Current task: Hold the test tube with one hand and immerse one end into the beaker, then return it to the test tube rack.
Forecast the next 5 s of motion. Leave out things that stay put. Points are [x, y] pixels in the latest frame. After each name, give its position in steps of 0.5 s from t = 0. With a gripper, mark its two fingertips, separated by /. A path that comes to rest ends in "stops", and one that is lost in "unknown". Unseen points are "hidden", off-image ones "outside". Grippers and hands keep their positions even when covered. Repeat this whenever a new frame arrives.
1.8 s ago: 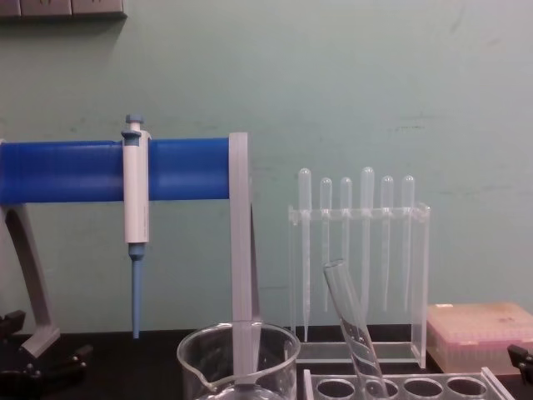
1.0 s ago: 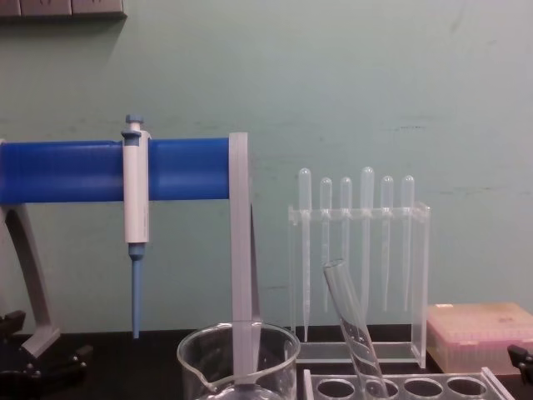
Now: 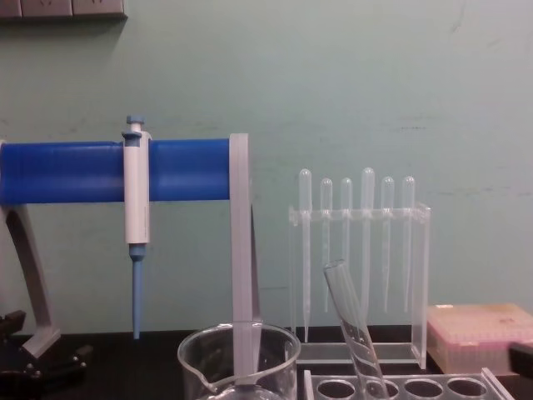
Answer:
glass test tube: [366, 360] [366, 360] [366, 360] [366, 360] [367, 351] [376, 303] [393, 235] stops
robot's right gripper: [516, 359]/outside [394, 367]/[441, 309] [336, 353]/[376, 305] [331, 346]/[361, 311] [341, 322]/[352, 310] [355, 253]/[366, 245] [377, 182]/[389, 176] stops

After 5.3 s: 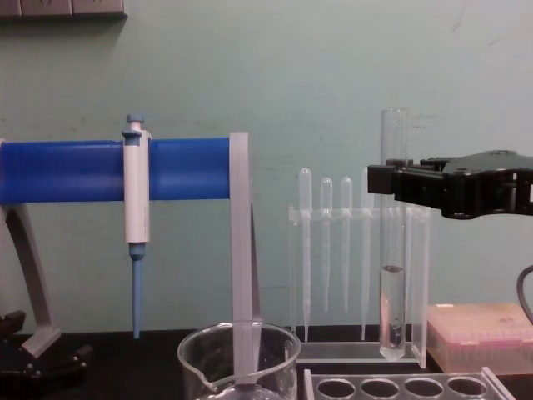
glass test tube: [393, 234] [393, 234] [393, 234] [393, 234] [373, 218] [353, 202] [304, 191] [251, 238] [237, 297] [238, 336] [238, 342]
robot's right gripper: [377, 182]/[389, 176] [377, 182]/[389, 176] [377, 182]/[389, 176] [377, 182]/[389, 176] [377, 182]/[389, 176] [374, 177]/[386, 171] [285, 131]/[299, 127] [232, 186]/[246, 182] [220, 255]/[234, 247] [221, 297]/[235, 288] [221, 296]/[235, 287]

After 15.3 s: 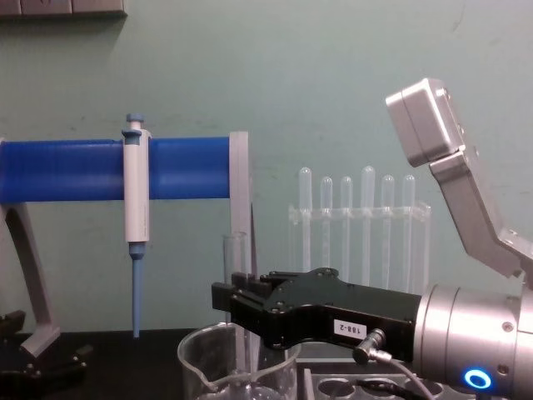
glass test tube: [238, 342] [280, 293] [321, 245] [362, 197] [383, 253] [386, 276] [392, 299] [389, 328] [389, 350] [368, 362] [366, 360]
robot's right gripper: [221, 295]/[234, 287] [219, 232]/[233, 224] [251, 122]/[265, 117] [351, 153]/[364, 147] [369, 201]/[382, 195] [371, 223]/[384, 216] [376, 247]/[390, 240] [373, 282]/[386, 273] [374, 319]/[387, 309] [375, 353]/[408, 325] [505, 323]/outside

